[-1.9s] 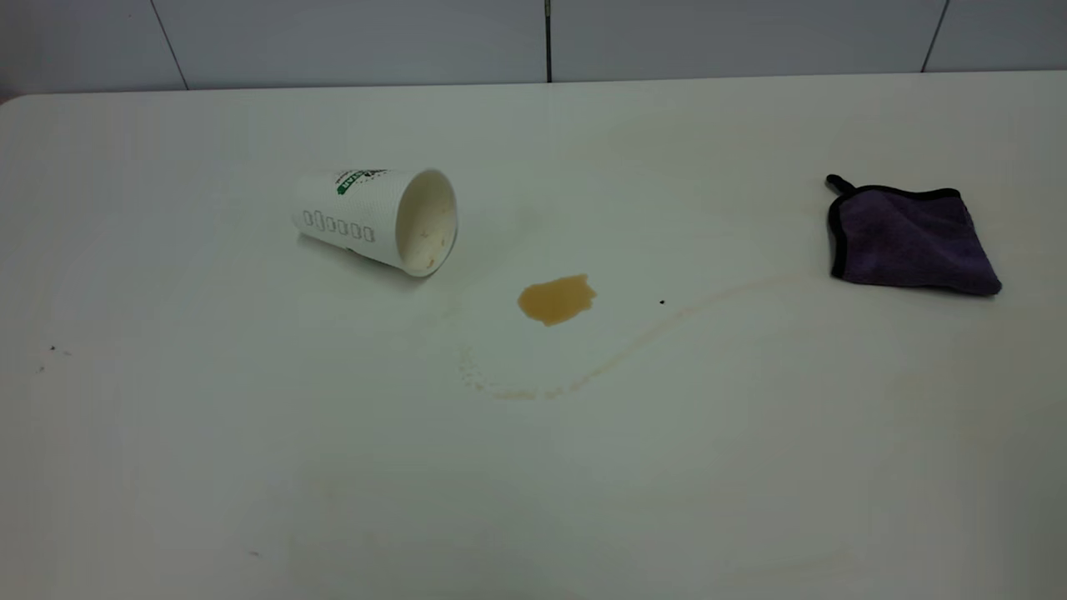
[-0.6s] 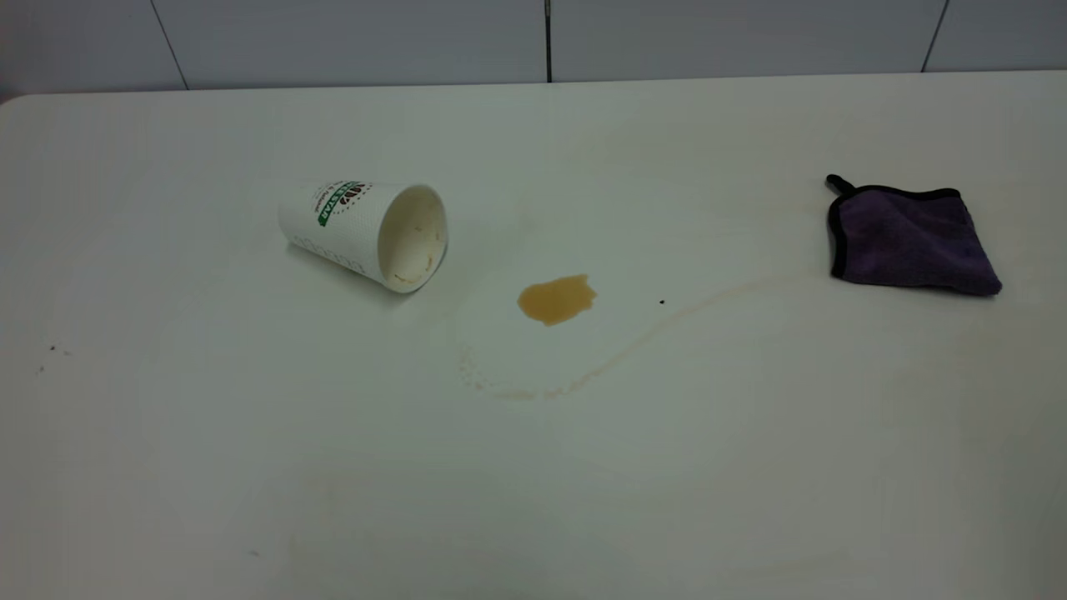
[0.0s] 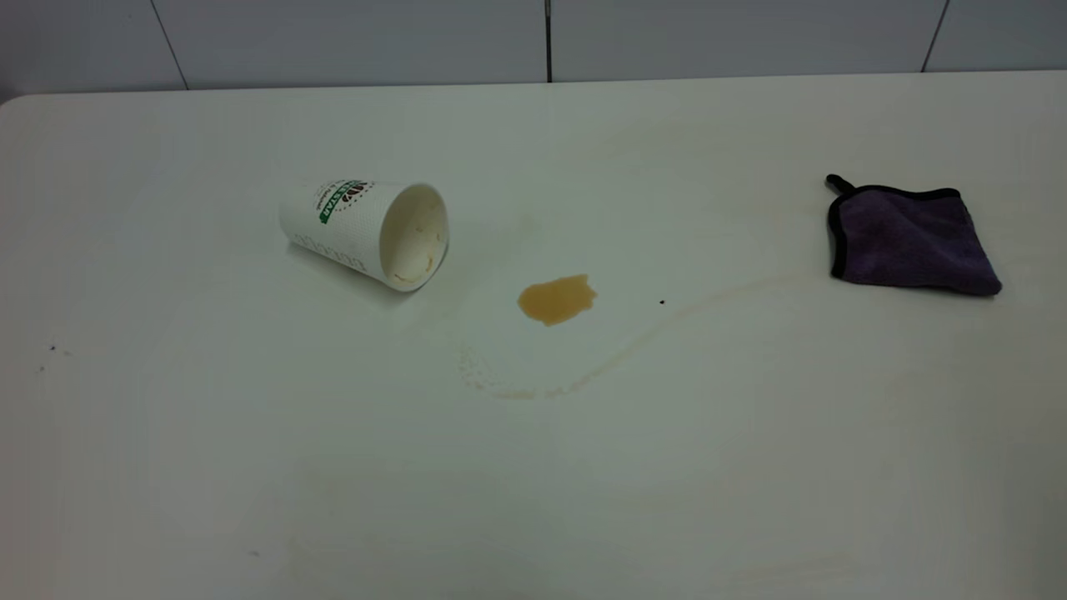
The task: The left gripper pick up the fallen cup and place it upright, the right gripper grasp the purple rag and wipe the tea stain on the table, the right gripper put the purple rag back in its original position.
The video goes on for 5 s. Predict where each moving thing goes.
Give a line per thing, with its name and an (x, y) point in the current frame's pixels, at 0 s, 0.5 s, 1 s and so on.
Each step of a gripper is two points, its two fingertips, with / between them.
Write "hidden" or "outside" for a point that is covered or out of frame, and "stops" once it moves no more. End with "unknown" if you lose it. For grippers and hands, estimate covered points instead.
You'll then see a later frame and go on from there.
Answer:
white paper cup: (368, 233) (371, 230) (377, 220) (373, 225) (369, 227) (370, 174) (343, 134) (334, 166) (341, 209) (336, 224) (328, 226)
robot's left gripper: outside outside outside/(180, 71) (315, 105)/(380, 172) (373, 158)/(412, 218) (345, 152)/(345, 153) (289, 81)/(289, 81) (290, 131)/(290, 131) (301, 176)/(306, 177) (292, 187)/(324, 197) (189, 62)/(257, 87)

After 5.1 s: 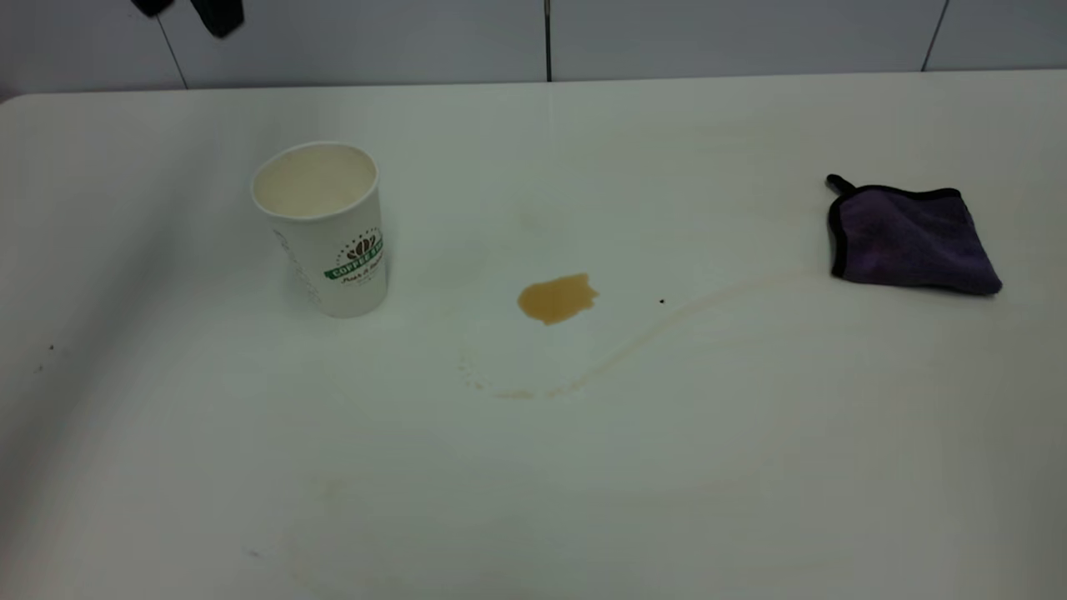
robot's left gripper: (156, 8)/(228, 31) outside outside outside outside outside stops

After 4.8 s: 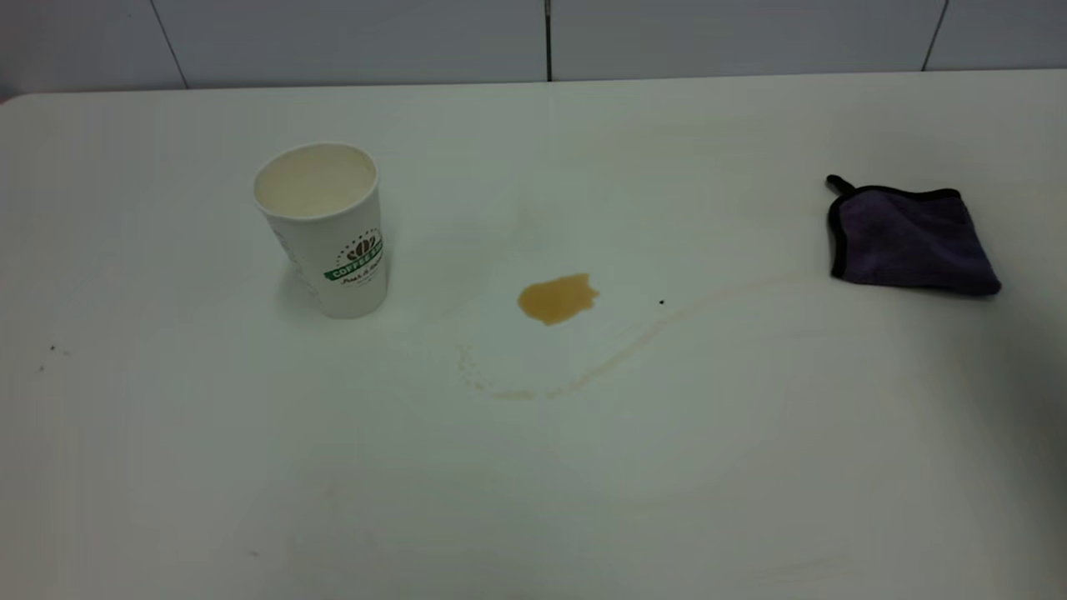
purple rag: (910, 238) (910, 238) (910, 238) (910, 238) (909, 239) (906, 240) (872, 246) (722, 280) (580, 313) (554, 302) (680, 268)
robot's right gripper: outside (939, 87)/(1039, 76) (856, 182)/(936, 175) (832, 218)/(899, 206) (864, 218)/(929, 207) (873, 225)/(882, 224) (851, 228)/(855, 227) (677, 265)/(680, 264) (510, 326)/(513, 324) (486, 279)/(489, 278) (652, 251)/(656, 250)

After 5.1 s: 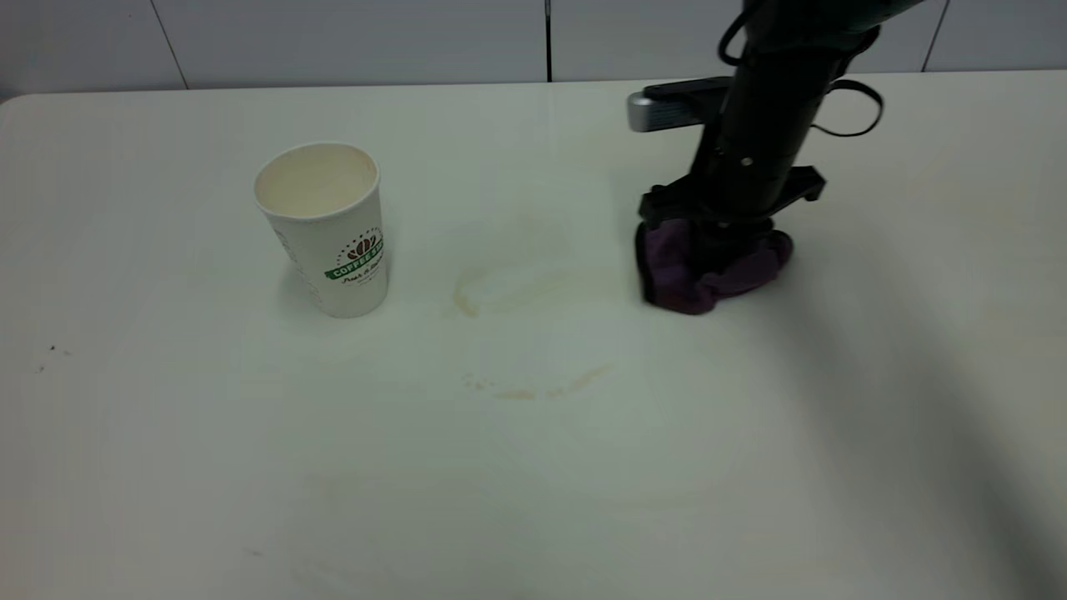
purple rag: (710, 263) (816, 252) (582, 303) (495, 333) (554, 300) (756, 271) (920, 262) (946, 262) stops
robot's right gripper: (687, 247)/(690, 247) (779, 236)/(783, 235) (505, 303)/(510, 302) (421, 330)/(426, 328) (495, 265)/(501, 264) (723, 242)/(729, 242) (899, 231)/(908, 231) (921, 96)/(1005, 98) outside outside outside

